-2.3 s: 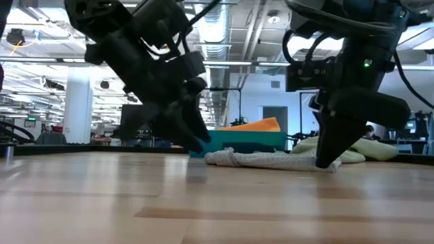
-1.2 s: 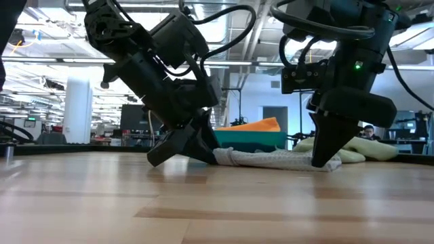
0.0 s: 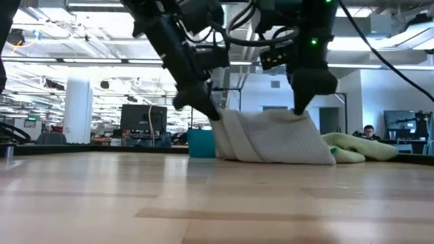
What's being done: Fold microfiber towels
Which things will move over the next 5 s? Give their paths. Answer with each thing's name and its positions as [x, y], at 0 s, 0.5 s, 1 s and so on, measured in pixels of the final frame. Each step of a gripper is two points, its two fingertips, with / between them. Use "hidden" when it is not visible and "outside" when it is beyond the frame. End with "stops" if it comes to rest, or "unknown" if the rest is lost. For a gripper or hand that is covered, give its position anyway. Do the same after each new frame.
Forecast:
white waffle towel: [271, 137] [259, 130] [247, 123] [241, 119] [238, 119] [239, 120] [239, 120] [240, 121] [248, 125] stops
robot's left gripper: [220, 119]/[220, 119] [213, 96]/[213, 96] [206, 95]/[206, 95] [201, 96]/[201, 96] [202, 98]/[202, 98] [212, 100]/[212, 100] [205, 104]/[205, 104] [202, 103]/[203, 103] [198, 103]/[201, 104] [216, 98]/[217, 98] [266, 92]/[266, 97]
robot's right gripper: [298, 114]/[298, 113] [285, 92]/[285, 91] [268, 94]/[268, 94] [260, 97]/[260, 97] [258, 102]/[258, 102] [260, 104]/[261, 103] [260, 103]/[260, 103] [259, 105]/[260, 104] [254, 103]/[257, 99] [270, 76]/[276, 73] [283, 33]/[287, 34]

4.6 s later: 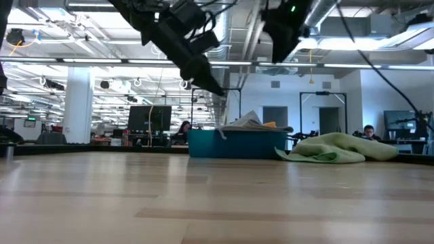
light green towel: [338, 149] [338, 149] [338, 149] [338, 149] [338, 149] [338, 149] [338, 149] [337, 149] [334, 150] [328, 153] [314, 155]
robot's left gripper: [224, 93]/[224, 94] [276, 92]/[277, 97] [308, 127]/[314, 132] [305, 140]/[311, 145] [294, 154]/[300, 158] [287, 166]/[291, 171] [307, 148]/[313, 153] [307, 156]/[313, 161] [295, 175]/[299, 182] [267, 190]/[269, 198] [208, 185]/[205, 193]
robot's right gripper: [273, 65]/[279, 63] [286, 25]/[289, 28] [298, 8]/[299, 15] [301, 5]/[301, 12] [301, 5]/[301, 12] [301, 5]/[302, 12] [301, 5]/[302, 12] [302, 6]/[302, 12] [303, 6]/[302, 13] outside/[309, 7] outside

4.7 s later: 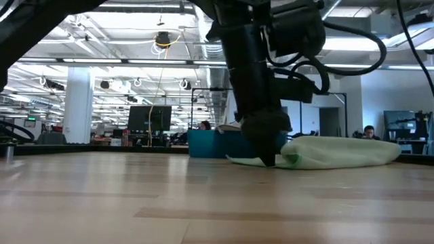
light green towel: [325, 154] [307, 155] [289, 156] [282, 157] [282, 157] [282, 157] [282, 157] [280, 157] [276, 158] [275, 158] [274, 155]
robot's left gripper: [254, 190]/[254, 199] [181, 179]/[175, 187] [203, 107]/[201, 110] [193, 13]/[192, 10] [142, 50]/[142, 49] [143, 136]/[142, 141] [165, 155]/[163, 161] [166, 163]/[165, 166] [163, 167]/[159, 168] [154, 179]/[151, 181] [161, 166]/[161, 166]
robot's right gripper: outside outside outside outside outside outside outside [287, 8]/[279, 22] [288, 10]/[278, 22] [287, 12]/[277, 22] [270, 66]/[260, 66]

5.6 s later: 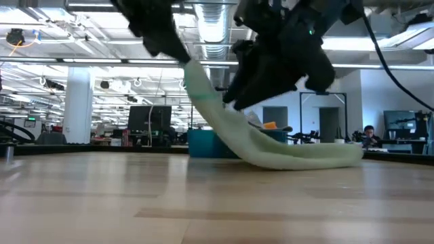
light green towel: [264, 136] [239, 113] [222, 98] [211, 89] [210, 86] [208, 84] [216, 81] [231, 80] [241, 74] [232, 69] [235, 78]
robot's left gripper: [190, 65]/[190, 65] [201, 17]/[201, 17] [196, 3]/[196, 3] outside outside outside outside outside outside outside [156, 7]/[156, 7]
robot's right gripper: [238, 107]/[227, 99] [228, 98]/[217, 89] [237, 104]/[224, 96] [235, 105]/[224, 97] [224, 107]/[219, 100] [232, 108]/[223, 106] [242, 115]/[238, 115] [284, 93]/[283, 93] [295, 19]/[295, 19] [291, 3]/[291, 3] [301, 7]/[301, 7]

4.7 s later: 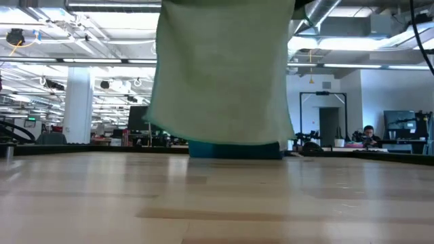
light green towel: [222, 68] [243, 85] [251, 102] [266, 123] [275, 136] [276, 144] [279, 152] [282, 160] stops
robot's left gripper: outside [143, 19]/[143, 19] [84, 31]/[84, 31] [105, 68]/[105, 68] [146, 85]/[146, 85] [151, 111]/[151, 111] [159, 120]/[159, 120] [174, 115]/[176, 117] [163, 123]/[161, 124] [152, 144]/[146, 149] [146, 148]/[138, 153]
robot's right gripper: [291, 8]/[291, 8] [317, 12]/[317, 13] [382, 49]/[382, 50] [431, 94]/[430, 94] [387, 109]/[387, 108] [363, 111]/[363, 111] [359, 114]/[359, 113] [352, 116]/[353, 114] [345, 120]/[350, 115] [354, 118]/[354, 114] [351, 116]/[352, 114]

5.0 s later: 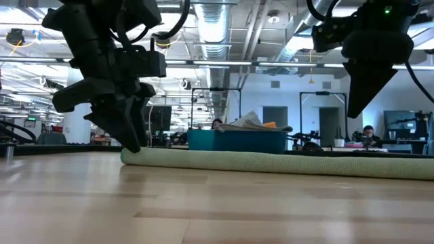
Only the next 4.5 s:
light green towel: [283, 163] [288, 163] [300, 157] [321, 151] [340, 146] [352, 147] [360, 154] [363, 157] [363, 158] [360, 160]
robot's left gripper: [146, 148]/[138, 153] [136, 169]/[129, 175] [177, 125]/[177, 125] [269, 97]/[269, 97] [349, 83]/[349, 83] [359, 94]/[360, 95] [359, 90]/[368, 94] [306, 98]/[307, 101] [295, 116]/[296, 120] [301, 113]/[301, 117]
robot's right gripper: [351, 116]/[352, 114] [353, 116]/[353, 113] [353, 85]/[354, 85] [361, 63]/[360, 66] [383, 39]/[376, 47] [387, 33]/[380, 43] [389, 32]/[381, 42] [433, 60]/[401, 67] outside/[402, 145] outside/[405, 172]

